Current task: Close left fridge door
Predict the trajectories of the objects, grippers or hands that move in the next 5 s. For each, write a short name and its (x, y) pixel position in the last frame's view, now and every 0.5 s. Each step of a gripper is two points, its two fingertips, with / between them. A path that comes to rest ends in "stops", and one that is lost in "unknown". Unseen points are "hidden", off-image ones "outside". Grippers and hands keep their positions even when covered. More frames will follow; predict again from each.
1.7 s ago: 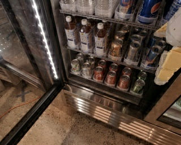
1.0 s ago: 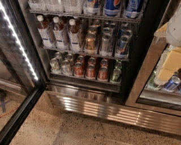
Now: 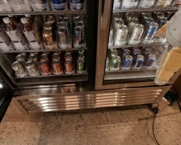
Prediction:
steel-framed glass fridge door: (3, 95) hidden hidden hidden (1, 88) (8, 75) (16, 62) (25, 51) (37, 42) (66, 37) (102, 34)
steel-framed glass cooler door: hidden hidden hidden hidden hidden hidden hidden hidden (24, 24) (57, 19) (97, 18)

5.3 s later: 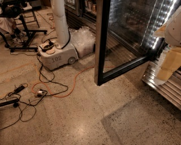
steel-framed glass fridge door: (126, 33) (144, 42) (161, 51) (164, 64) (167, 78) (170, 97) (171, 105) stops
steel-framed glass cooler door: (124, 18) (148, 23) (171, 28) (173, 31) (174, 34) (175, 37) hidden hidden (180, 54) stops
robot gripper with yellow fingers: (154, 34)/(159, 83) (153, 34)/(159, 83) (153, 34)/(159, 83) (153, 34)/(159, 83) (153, 34)/(159, 83) (154, 34)/(159, 83) (153, 35)/(158, 84) (150, 41)/(153, 77) (140, 54)/(142, 57) (134, 42)/(135, 44) (130, 37)/(131, 39)

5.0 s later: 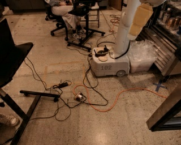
steel-framed glass fridge door: (171, 105) (171, 105) (171, 105) (171, 105) (168, 96) (173, 123) (170, 119) (165, 75) (163, 72) (159, 65) (158, 61)
steel-framed glass cooler door: (180, 54) (180, 54) (180, 54) (180, 54) (175, 44) hidden (175, 48) (158, 32) (154, 31) (114, 31) (87, 30)
robot gripper with yellow fingers: (130, 37)/(131, 39) (126, 42)/(127, 44) (124, 45)/(125, 47) (124, 46)/(125, 48) (123, 46)/(124, 48) stops

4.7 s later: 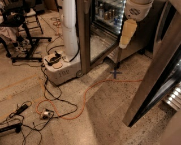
steel-framed glass fridge door: (158, 62) (157, 61) (156, 59) (151, 53) (129, 40) (117, 34) (132, 42) (104, 38) (106, 40) (119, 43) (109, 41)
steel-framed glass cooler door: (100, 31) (80, 30) (59, 28) (36, 30) (15, 41) (5, 47) (10, 40) hidden hidden (3, 62) hidden

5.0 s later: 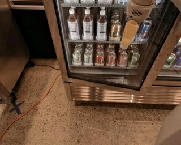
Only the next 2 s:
steel-framed glass fridge door: (109, 41) (109, 41) (117, 45) (124, 48) (124, 50)
steel-framed glass cooler door: hidden hidden hidden (3, 69) (2, 75)
robot gripper with yellow fingers: (123, 46)/(124, 48) (124, 45)/(125, 47) (126, 40)/(127, 42) (128, 36)/(129, 38) (128, 37)/(128, 39)

